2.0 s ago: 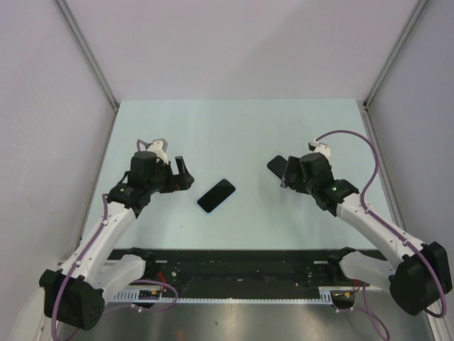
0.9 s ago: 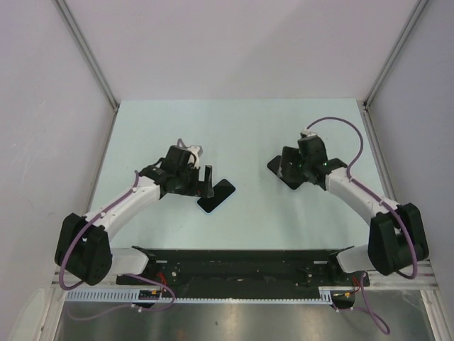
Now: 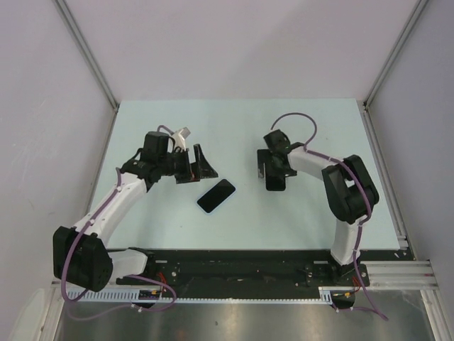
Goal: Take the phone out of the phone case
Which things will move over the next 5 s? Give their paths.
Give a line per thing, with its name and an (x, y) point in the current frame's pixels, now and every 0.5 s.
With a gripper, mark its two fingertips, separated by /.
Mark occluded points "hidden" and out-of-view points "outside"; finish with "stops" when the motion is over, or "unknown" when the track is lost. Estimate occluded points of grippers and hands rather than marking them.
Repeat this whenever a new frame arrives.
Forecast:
black phone: (275, 171) (269, 173) (272, 180) (275, 196) (271, 197) (269, 200) (267, 201) (267, 201) (259, 188) (256, 162) (255, 160)
black phone case: (275, 171) (269, 173) (272, 180) (275, 196) (271, 197) (269, 200) (267, 201) (267, 201) (259, 188) (256, 162) (255, 160)
robot's left gripper: (201, 179)/(217, 175) (196, 181)/(213, 178) (201, 180)/(217, 172) (238, 189)/(255, 184) (255, 201)/(271, 194) (264, 200)/(275, 191) (268, 198)/(275, 191) (270, 196)/(272, 195) (263, 182)/(264, 181) (260, 152)/(260, 151) (260, 150)/(260, 149)
robot's right gripper: (264, 176)/(285, 175) (258, 181)/(279, 180) (264, 186)/(281, 188) (265, 201)/(282, 204) (262, 201)/(278, 205) (258, 205)/(274, 207) (256, 207)/(273, 208) (257, 206)/(274, 208) (262, 190)/(276, 196) (264, 178)/(267, 182) (266, 175)/(266, 175)

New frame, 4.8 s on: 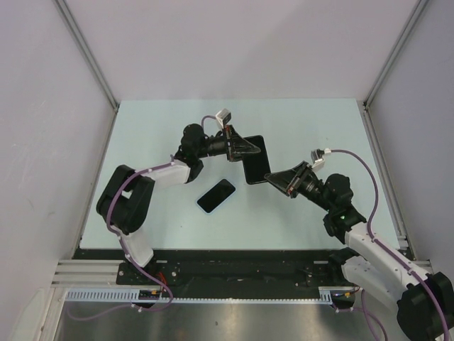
black phone: (256, 160) (254, 160) (252, 157) (252, 152) (249, 146) (248, 145) (247, 145) (248, 137) (247, 144) (244, 161) (243, 160)
black phone case: (256, 160) (254, 160) (252, 157) (252, 152) (249, 146) (248, 145) (247, 145) (248, 137) (247, 144) (244, 161) (243, 160)
robot's left gripper: (260, 151)/(260, 150) (258, 149)/(258, 147) (255, 147)/(254, 145) (255, 141)/(254, 140) (250, 134)/(249, 132) (248, 134)/(247, 133) (246, 135)/(246, 134) (249, 126)/(248, 125) (248, 131)/(247, 129) (246, 150)/(245, 149) (245, 157)/(245, 156)
robot's right gripper: (265, 175)/(266, 176) (265, 174)/(265, 174) (266, 172)/(266, 172) (269, 164)/(269, 164) (266, 156)/(265, 156) (265, 155)/(264, 155) (264, 155)/(264, 155) (267, 147)/(266, 147) (270, 153)/(269, 153) (278, 147)/(279, 148) (259, 165)/(263, 164)

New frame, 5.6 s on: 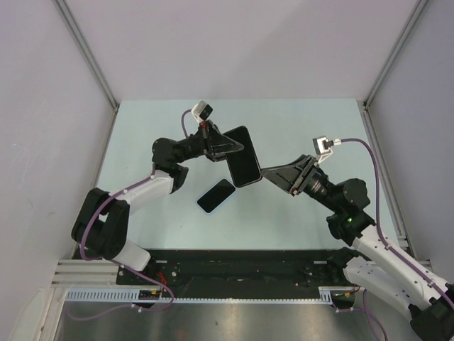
black phone: (242, 157) (240, 154) (238, 152) (234, 144) (229, 132) (228, 133) (226, 131) (224, 126) (221, 122) (216, 126) (222, 137)
black phone case: (242, 157) (240, 154) (238, 152) (234, 144) (229, 132) (228, 133) (226, 131) (224, 126) (221, 122) (216, 126) (223, 137)
robot's left gripper: (244, 146)/(243, 145) (242, 143)/(241, 142) (241, 141)/(240, 140) (236, 130)/(235, 129) (231, 120)/(230, 119) (230, 120)/(228, 119) (229, 119)/(227, 118) (230, 114)/(228, 113) (225, 108)/(223, 107) (226, 112)/(226, 111) (233, 126)/(232, 125)
robot's right gripper: (262, 170)/(261, 169) (259, 173)/(258, 172) (257, 169)/(256, 169) (250, 157)/(248, 157) (248, 149)/(247, 149) (248, 151)/(246, 150) (244, 151)/(242, 150) (243, 147)/(242, 146) (235, 135)/(235, 136) (217, 145)/(218, 146) (214, 158)/(215, 158)

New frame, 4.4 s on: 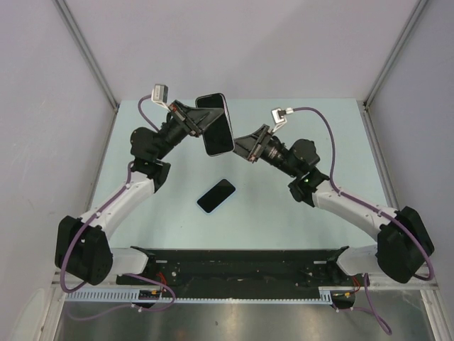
black phone: (215, 124) (221, 136) (233, 151) (261, 166) (274, 188) (268, 192) (266, 190) (263, 187) (262, 184) stops
black phone case: (215, 124) (222, 136) (234, 151) (263, 166) (276, 188) (270, 192) (268, 190) (265, 187) (265, 184) (267, 183) (269, 182)
robot's left gripper: (226, 111)/(226, 111) (232, 124)/(231, 124) (250, 157)/(252, 151) (245, 166)/(254, 162) (244, 185)/(259, 181) (234, 203)/(250, 205) (247, 202)/(262, 212) (254, 189)/(270, 201) (252, 192)/(268, 207) (247, 185)/(261, 197) (249, 182)/(259, 189)
robot's right gripper: (222, 143)/(223, 144) (214, 157)/(214, 157) (232, 167)/(233, 168) (265, 174)/(267, 174) (278, 202)/(280, 202) (270, 206)/(272, 206) (267, 202)/(269, 203) (264, 202)/(266, 203) (263, 201)/(265, 201) stops

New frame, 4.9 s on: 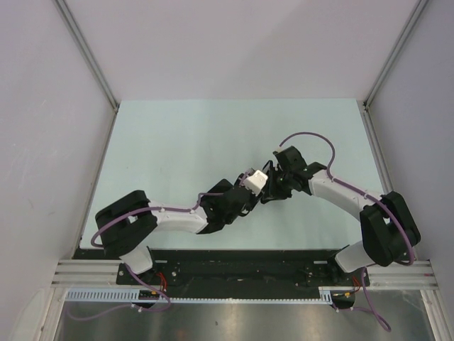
black phone: (263, 182) (263, 180) (247, 164) (251, 144) (270, 134) (271, 134) (228, 123) (223, 123) stops
black phone case: (268, 182) (273, 182) (295, 177) (324, 176) (332, 181) stops
phone with light blue case: (216, 195) (216, 195) (216, 195) (216, 195) (216, 195) (216, 195) (216, 195) (216, 195) (216, 195) (217, 198) (232, 210)
robot's left gripper: (247, 183)/(257, 190) (256, 183)/(257, 184) (239, 162)/(240, 163) (246, 144)/(247, 144) (262, 138)/(263, 139) (286, 142)/(287, 142) (231, 125)/(237, 127) (233, 133)/(252, 142) (216, 169)/(237, 175) (210, 190)/(231, 196) (227, 207)/(247, 214)
robot's right gripper: (264, 198)/(266, 199) (267, 199)/(269, 199) (295, 193)/(297, 193) (319, 180)/(323, 182) (325, 172)/(344, 186) (320, 181)/(334, 197) (316, 184)/(329, 200) (315, 185)/(328, 201) (309, 186)/(323, 201) (305, 187)/(320, 201) (295, 192)/(311, 204)

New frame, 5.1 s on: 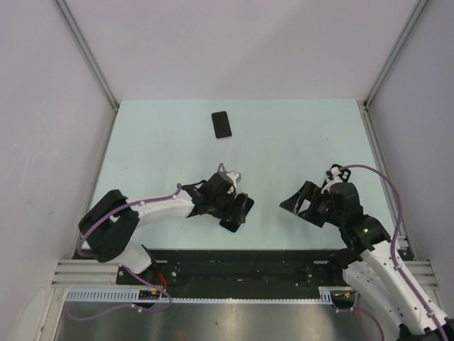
phone with light blue case: (237, 215) (237, 215) (238, 215) (239, 216) (241, 213) (241, 213) (241, 205) (240, 195) (235, 192) stops
robot's left gripper: (224, 213)/(244, 219) (220, 214)/(241, 224) (225, 213)/(246, 224) (230, 213)/(246, 222) (232, 211)/(247, 219) (234, 210)/(249, 217) (221, 186)/(238, 190) (224, 187)/(234, 187) (230, 202)/(234, 198) (232, 198)/(233, 196) (233, 196)/(234, 196)
robot's right gripper: (281, 204)/(298, 213) (261, 217)/(282, 226) (290, 202)/(308, 217) (281, 206)/(299, 221) (259, 202)/(269, 218) (248, 204)/(250, 208) (252, 186)/(253, 187) (245, 179)/(245, 179) (239, 184)/(239, 185) (235, 180)/(235, 181) (246, 169)/(246, 170)

